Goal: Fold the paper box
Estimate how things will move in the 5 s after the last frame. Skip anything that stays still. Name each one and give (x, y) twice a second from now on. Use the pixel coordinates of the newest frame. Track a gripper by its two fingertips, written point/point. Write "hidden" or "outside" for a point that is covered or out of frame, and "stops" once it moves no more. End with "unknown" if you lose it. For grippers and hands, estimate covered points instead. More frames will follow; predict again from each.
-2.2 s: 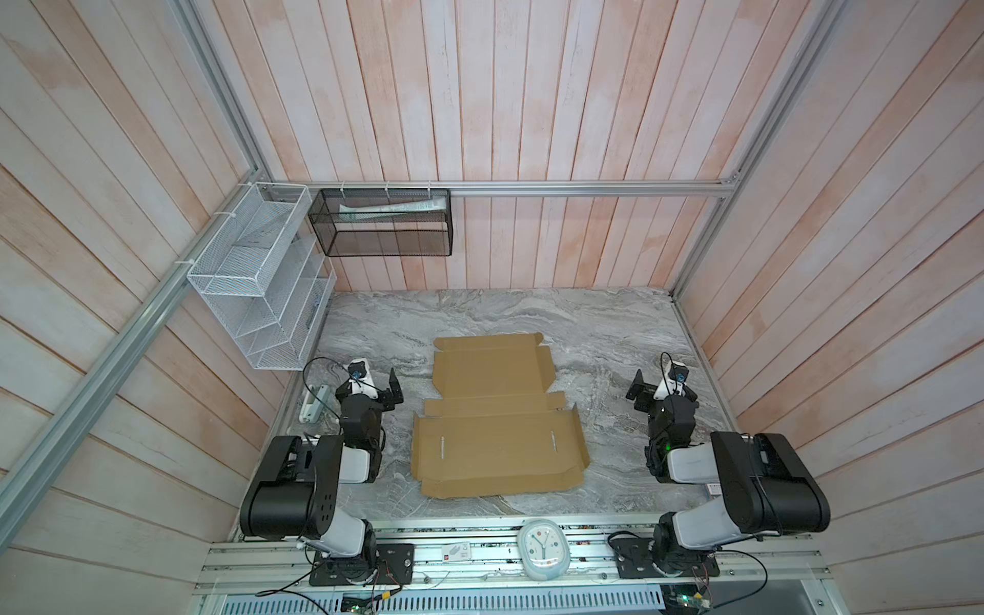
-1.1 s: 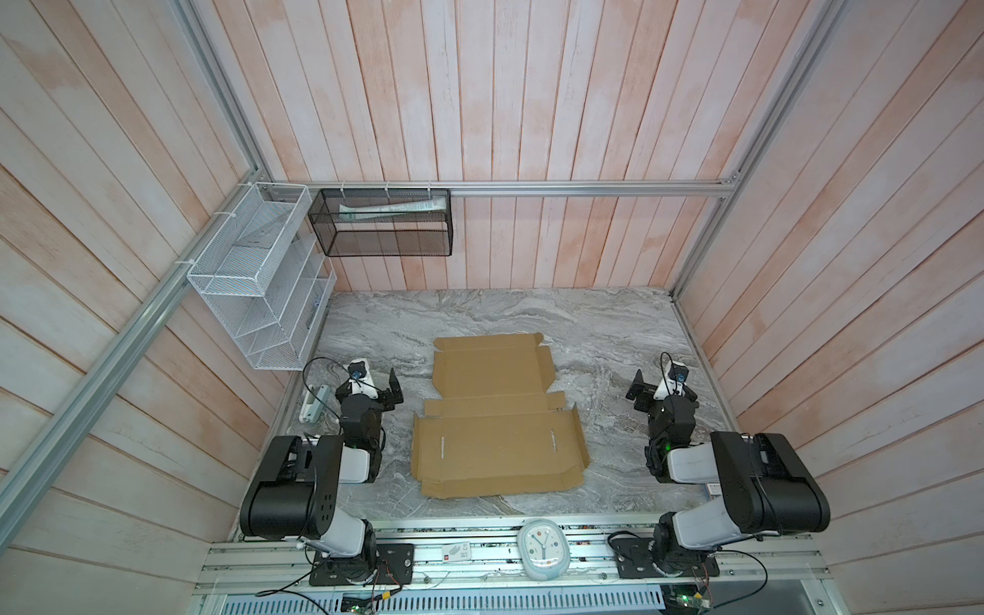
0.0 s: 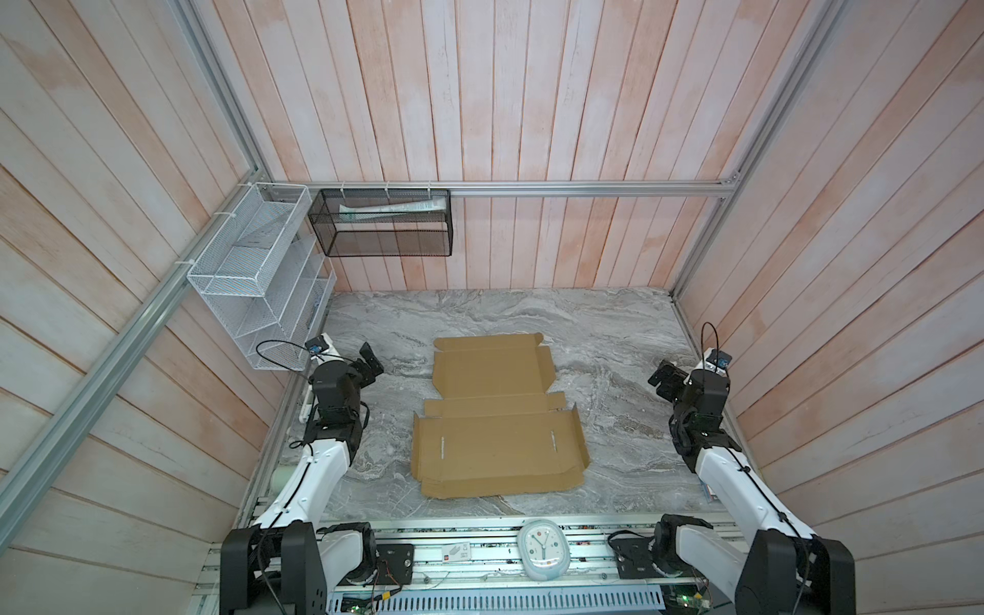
brown cardboard box: (498, 418) (498, 418) (498, 418) (498, 418) (498, 418) (498, 418) (498, 418) (498, 418) (499, 418) (500, 407) (500, 392)
robot's left gripper: (331, 363)/(366, 345) (360, 351)/(394, 336) (420, 335)/(455, 331) (446, 344)/(475, 345) (451, 348)/(476, 349) (449, 350)/(474, 351) (444, 357)/(469, 357) (442, 359)/(467, 358) (438, 361)/(463, 359) (430, 361)/(454, 358) (428, 356)/(453, 353)
robot's right gripper: (665, 362)/(701, 382) (627, 373)/(663, 388) (576, 387)/(594, 391) (562, 410)/(575, 412) (567, 422)/(580, 423) (579, 420)/(593, 422) (572, 424)/(585, 425) (568, 415)/(583, 416) (573, 427)/(579, 427) (578, 403)/(579, 403) (560, 357)/(566, 354)

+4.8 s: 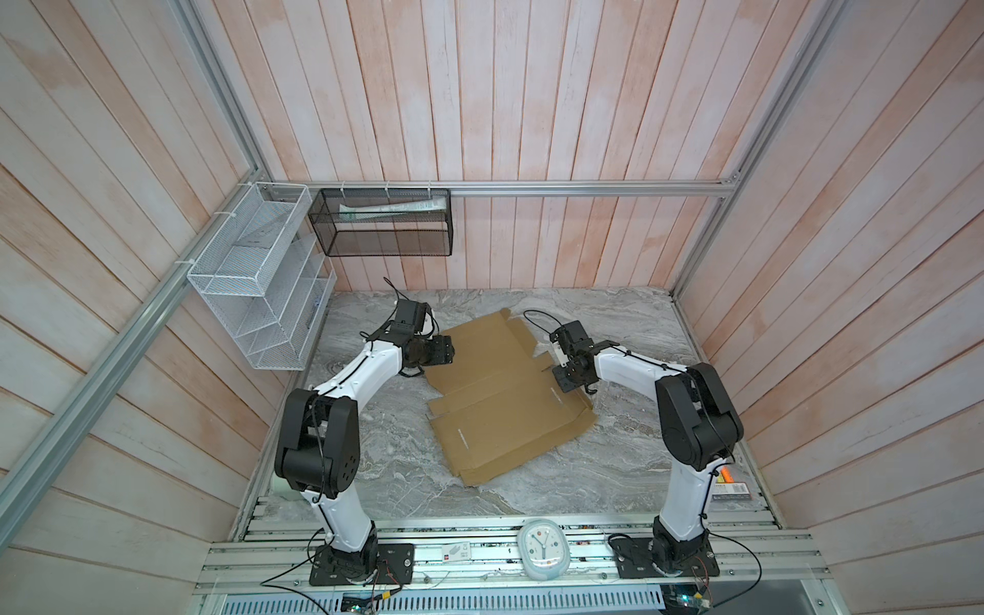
brown cardboard box: (501, 397) (498, 386) (498, 386) (497, 383) (503, 378) (515, 375) (519, 375) (518, 372) (510, 370) (499, 372) (495, 374)
robot's left gripper: (429, 356)/(453, 353) (432, 332)/(446, 330) (444, 336)/(444, 336) (439, 362)/(440, 362) (444, 379)/(444, 379) (480, 404)/(480, 404) (464, 354)/(465, 354) (464, 367)/(464, 367) (458, 398)/(459, 398) (489, 425)/(489, 424) (471, 381)/(472, 381)
robot's right gripper: (569, 378)/(569, 378) (565, 346)/(575, 342) (546, 407)/(546, 407) (538, 410)/(538, 411) (556, 389)/(557, 389) (573, 362)/(574, 362) (551, 399)/(552, 399) (556, 423)/(556, 424) (566, 399)/(566, 399) (557, 366)/(557, 366) (561, 382)/(562, 382)

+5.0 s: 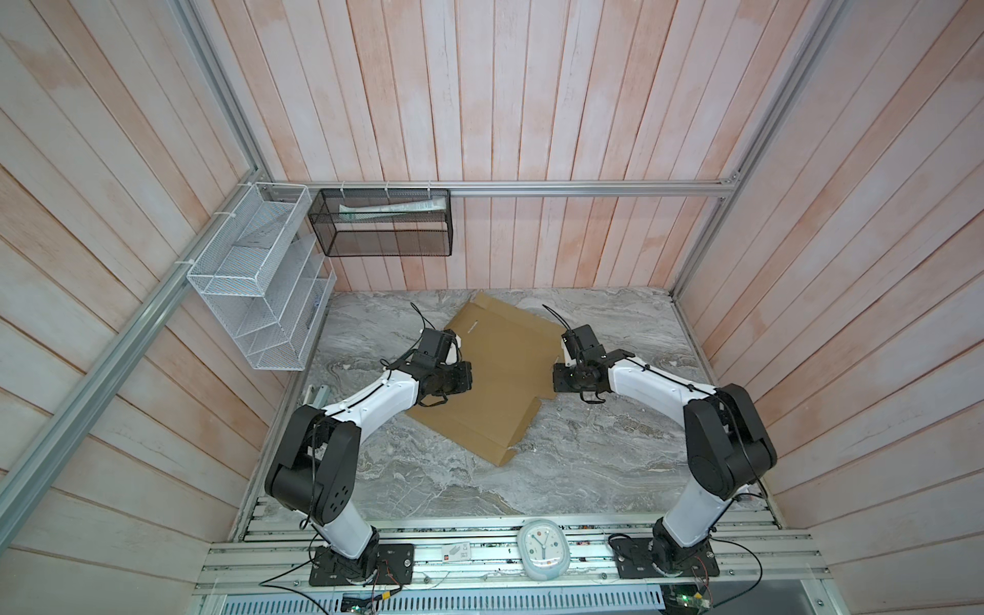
robot's left gripper: (471, 381)/(472, 381) (460, 389)/(461, 389) (456, 402)/(456, 402) (472, 413)/(473, 413) (484, 414)/(487, 413) (442, 341)/(457, 338) (415, 331)/(435, 327) (415, 327)/(433, 324) (425, 334)/(435, 332) (427, 331)/(428, 331) (424, 336)/(425, 336)
robot's right gripper: (561, 382)/(562, 382) (536, 394)/(538, 394) (516, 412)/(518, 412) (530, 407)/(531, 408) (538, 399)/(539, 399) (539, 386)/(547, 386) (537, 384)/(550, 385) (541, 379)/(555, 381) (541, 380)/(555, 382) (540, 378)/(553, 380) (534, 371)/(547, 375)

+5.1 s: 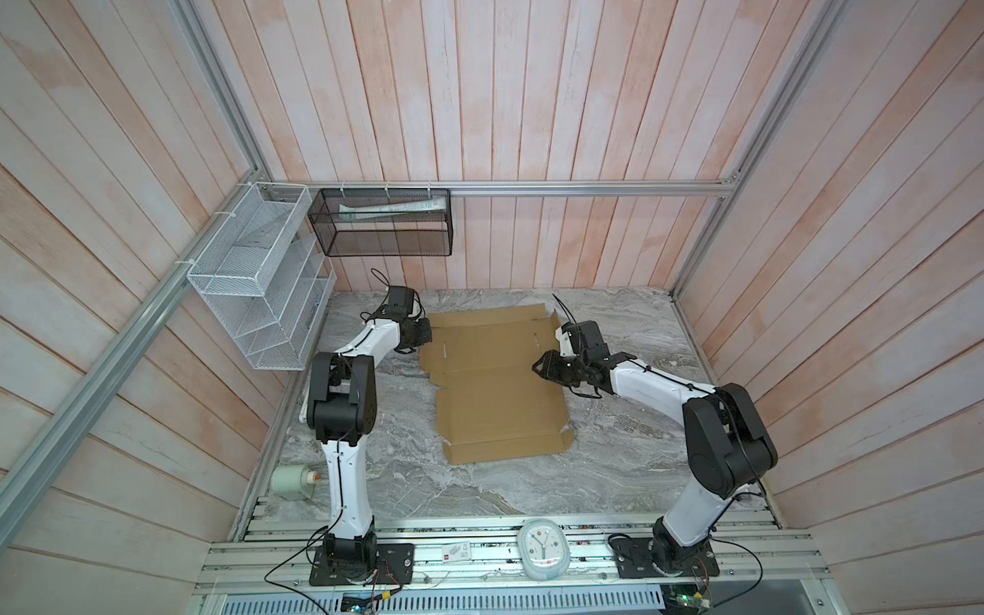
brown cardboard box: (497, 381) (501, 379) (504, 377) (507, 376) (511, 374) (515, 372) (515, 372) (517, 370) (518, 366) stops
robot's left gripper: (423, 337)/(423, 336) (418, 337)/(419, 337) (427, 336)/(427, 336) (431, 340)/(431, 340) (439, 341)/(440, 341) (442, 341)/(443, 341) (441, 340)/(441, 340) (443, 338)/(443, 338) (446, 341)/(447, 341) stops
robot's right gripper: (533, 368)/(545, 372) (528, 345)/(538, 358) (516, 322)/(522, 339) (511, 294)/(514, 312) (515, 284)/(516, 302) (517, 288)/(518, 303) (518, 292)/(519, 302) (520, 298)/(520, 308) (515, 290)/(515, 300) stops

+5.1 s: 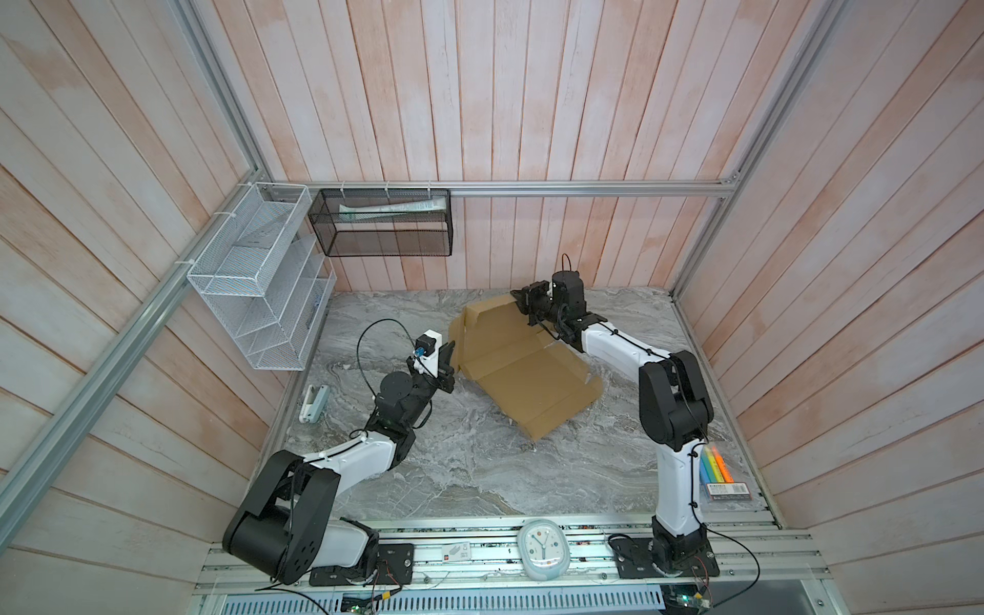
robot's left gripper: (453, 342)/(453, 342) (444, 343)/(454, 346) (432, 345)/(447, 348) (410, 354)/(428, 355) (424, 369)/(441, 371) (443, 367)/(458, 371) (455, 371)/(467, 374) (462, 371)/(473, 375) (466, 374)/(476, 377) (459, 372)/(470, 373) (455, 372)/(467, 372)
robot's right gripper: (511, 292)/(511, 293) (508, 293)/(508, 294) (505, 298)/(505, 299) (502, 300)/(502, 300) (501, 301)/(501, 302) (500, 304)/(500, 304) (494, 307)/(494, 308) (491, 307)/(491, 308) (489, 308)/(489, 308) (482, 309)/(482, 310) (482, 311)/(482, 311)

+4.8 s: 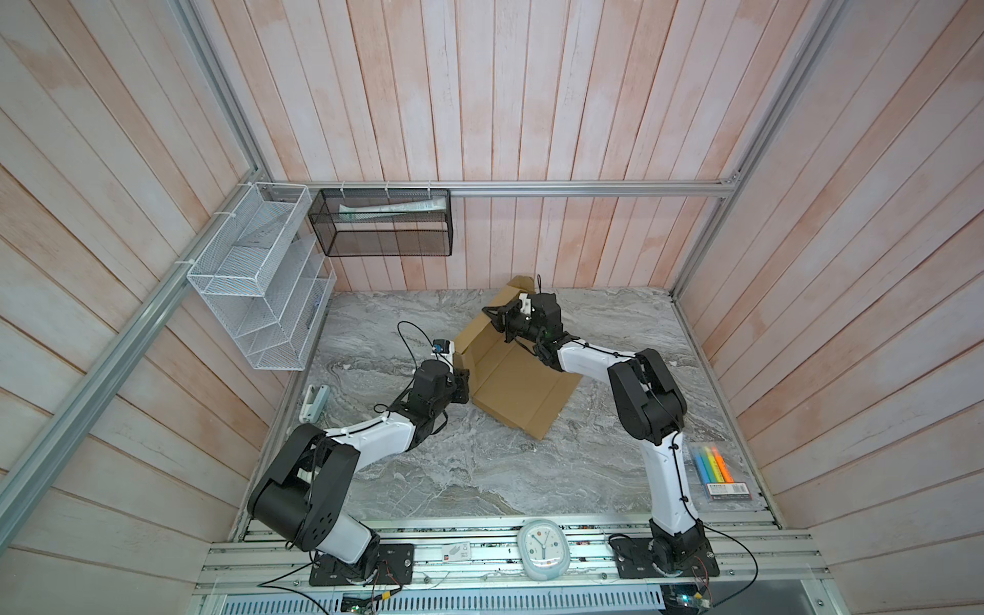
brown cardboard box: (517, 358) (512, 358) (512, 360) (512, 360) (512, 362) (512, 364) (515, 366) (517, 375) (523, 377) (521, 386) (520, 391)
robot's left gripper: (456, 371)/(468, 372) (456, 374)/(467, 374) (455, 374)/(467, 373) (453, 371)/(466, 369) (452, 366)/(458, 365) (450, 365)/(452, 365) (451, 363)/(452, 363) (450, 361)/(451, 361) (454, 353)/(455, 353) (460, 354)/(461, 354) (463, 354)/(464, 354)
robot's right gripper: (482, 309)/(482, 310) (485, 314)/(485, 315) (485, 314)/(485, 315) (487, 314)/(487, 315) (489, 313)/(489, 313) (489, 313)/(489, 313) (487, 319)/(488, 324) (493, 332)/(496, 342) (501, 341)/(507, 348) (502, 319)/(506, 322) (498, 317)/(501, 319)

